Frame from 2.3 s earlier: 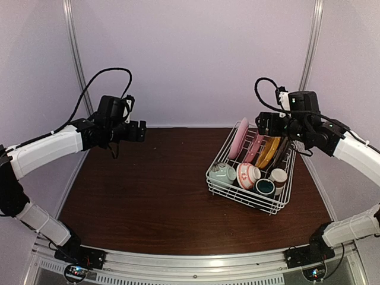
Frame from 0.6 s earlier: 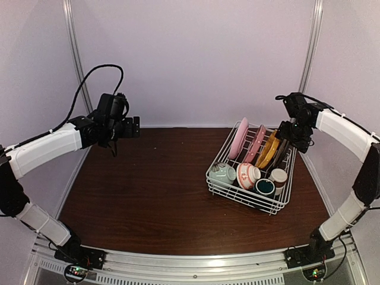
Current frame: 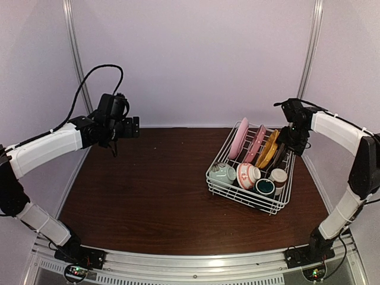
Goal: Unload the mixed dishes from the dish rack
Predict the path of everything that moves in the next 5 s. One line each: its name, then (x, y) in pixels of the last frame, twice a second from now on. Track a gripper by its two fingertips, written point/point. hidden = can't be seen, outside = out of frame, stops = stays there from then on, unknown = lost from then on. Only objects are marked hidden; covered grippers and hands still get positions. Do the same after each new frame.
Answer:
cream plate with dark striped rim: (280, 150) (281, 149) (281, 149) (282, 148) (284, 145) (287, 138) (292, 128) (297, 115) (277, 89) (228, 104) (209, 112)
left gripper: (129, 120)/(137, 119) (129, 120)/(136, 119) (129, 120)/(136, 119) (129, 119)/(136, 118) (128, 119)/(136, 118) (129, 120)/(136, 119) (129, 120)/(137, 119) (131, 119)/(138, 118) (134, 113)/(142, 114) (152, 118)/(162, 119) (165, 124)/(171, 126)
right gripper: (286, 147)/(278, 140) (285, 147)/(279, 141) (284, 146)/(281, 142) (284, 144)/(282, 143) (285, 141)/(284, 140) (289, 134)/(287, 133) (294, 123)/(292, 122) (300, 111)/(298, 109) (286, 91)/(288, 90) (241, 106)/(242, 105) (223, 112)/(224, 112)

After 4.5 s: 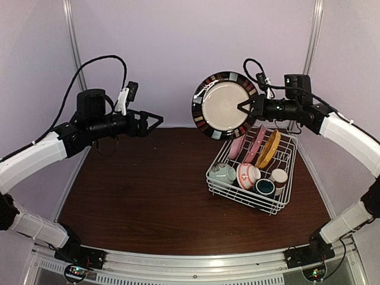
cream plate with dark striped rim: (225, 106) (208, 113) (198, 116) (199, 119) (188, 124) (176, 129) (164, 137) (163, 153) (167, 166) (170, 167) (171, 168)
left gripper: (153, 118)/(163, 119) (165, 124)/(171, 126) (173, 126)/(176, 128) (175, 125)/(176, 126) (164, 126)/(165, 125) (153, 126)/(154, 125) (144, 137)/(145, 135) (144, 154)/(145, 151) (148, 166)/(149, 163) (152, 165)/(154, 162) (153, 166)/(158, 162)
right gripper: (237, 107)/(239, 106) (222, 113)/(223, 112) (212, 116)/(214, 115) (213, 111)/(217, 112) (223, 103)/(227, 105) (233, 94)/(238, 97) (244, 95)/(250, 96) (247, 101)/(254, 101) (245, 105)/(253, 105) stops

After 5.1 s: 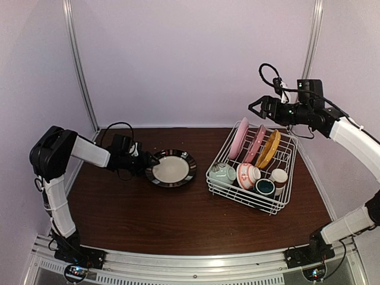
yellow dotted plate: (268, 149) (268, 149) (268, 149) (268, 149) (268, 149) (268, 149) (268, 149) (269, 149) (270, 150) (272, 147) (276, 139)
left gripper: (154, 166)/(160, 162) (156, 162)/(160, 158) (131, 132)/(138, 128) (118, 118)/(126, 115) (115, 116)/(122, 112) (114, 116)/(121, 112) (114, 116)/(121, 112) (114, 117)/(122, 113) (116, 119)/(123, 115) stops
right gripper: (248, 107)/(256, 106) (264, 105)/(272, 102) (272, 120)/(277, 109) (273, 132)/(276, 119) (273, 141)/(271, 131) (274, 148)/(267, 140) (273, 149)/(267, 144) (271, 149)/(268, 146) (271, 148)/(269, 146) (273, 142)/(271, 141) (276, 135)/(274, 133)

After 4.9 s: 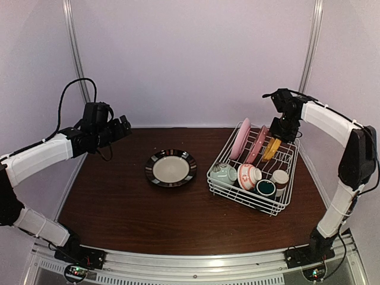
yellow dotted plate: (274, 141) (279, 134) (286, 116) (265, 104) (230, 109) (213, 117) (209, 120) (207, 123) (205, 129) (196, 132) (179, 141)
left gripper: (118, 120)/(125, 116) (118, 120)/(125, 116) (118, 118)/(126, 115) (133, 115)/(144, 113) (159, 116)/(168, 117) (176, 120)/(182, 122) (180, 122)/(184, 123) (182, 124)/(184, 124) (181, 130)/(182, 130) (174, 135)/(175, 135) (158, 147)/(160, 145)
right gripper: (274, 137)/(273, 135) (279, 128)/(278, 126) (288, 113)/(287, 111) (270, 103)/(271, 102) (237, 109)/(239, 108) (222, 115)/(223, 114) (217, 119)/(219, 118) (215, 121)/(217, 121) (216, 116)/(219, 116) (223, 109)/(228, 111) (232, 106)/(238, 107)

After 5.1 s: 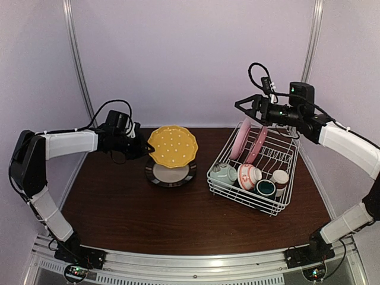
yellow dotted plate: (173, 146) (172, 158) (172, 161) stops
left gripper: (153, 151)/(154, 150) (153, 163)/(154, 161) (154, 166)/(155, 164) (153, 166)/(154, 164) (152, 166)/(155, 162) (150, 166)/(156, 160) (151, 165)/(159, 159) (152, 163)/(161, 157) (149, 134)/(157, 135) (136, 123)/(148, 124) (130, 123)/(143, 123)
right gripper: (235, 105)/(240, 106) (235, 105)/(240, 107) (235, 105)/(240, 107) (235, 105)/(240, 107) (234, 105)/(240, 107) (234, 105)/(240, 107) (234, 107)/(240, 109) (235, 110)/(240, 111) (257, 106)/(265, 104) (265, 121)/(270, 110) (263, 133)/(265, 119)

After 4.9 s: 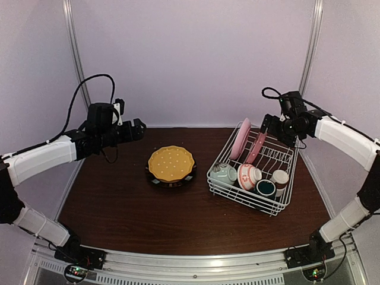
dark pink dotted plate: (256, 146) (256, 146) (256, 146) (256, 146) (256, 147) (257, 147) (259, 148) (261, 148) (262, 146) (261, 142) (261, 139)
right gripper: (263, 132)/(266, 118) (263, 138)/(259, 128) (263, 142)/(256, 134) (261, 144)/(254, 137) (260, 143)/(255, 138) (258, 141)/(256, 139) (260, 142)/(258, 139) (262, 142)/(260, 140) (263, 138)/(261, 136) (263, 134)/(260, 131) (262, 130)/(259, 128)

